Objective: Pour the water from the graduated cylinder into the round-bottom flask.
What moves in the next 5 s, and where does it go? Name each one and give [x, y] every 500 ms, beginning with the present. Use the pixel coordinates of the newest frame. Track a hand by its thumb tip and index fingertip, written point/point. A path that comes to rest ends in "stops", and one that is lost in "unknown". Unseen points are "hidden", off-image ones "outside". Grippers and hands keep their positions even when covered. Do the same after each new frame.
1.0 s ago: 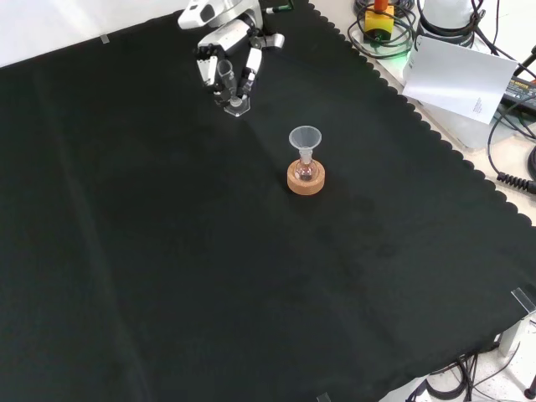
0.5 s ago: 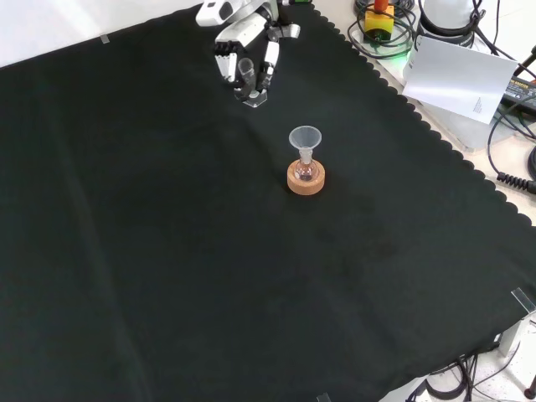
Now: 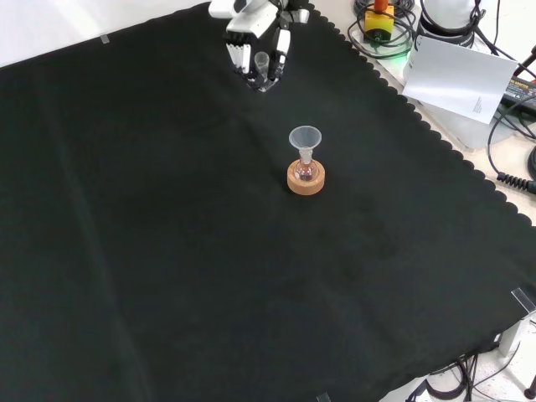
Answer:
clear graduated cylinder: [263, 71] [261, 57] [276, 75] [288, 84] [286, 79] [290, 79] [292, 83] [294, 89] [294, 94] [295, 97] [298, 99]
white five-fingered robot hand: [274, 76]/[255, 82] [271, 61]/[251, 65] [288, 82]/[270, 88] [301, 88]/[283, 98] [300, 83]/[282, 94] [303, 83]/[286, 95] [306, 87]/[289, 101] [307, 91]/[289, 108] [307, 93]/[289, 113] [308, 95]/[289, 115] [310, 95]/[292, 116]

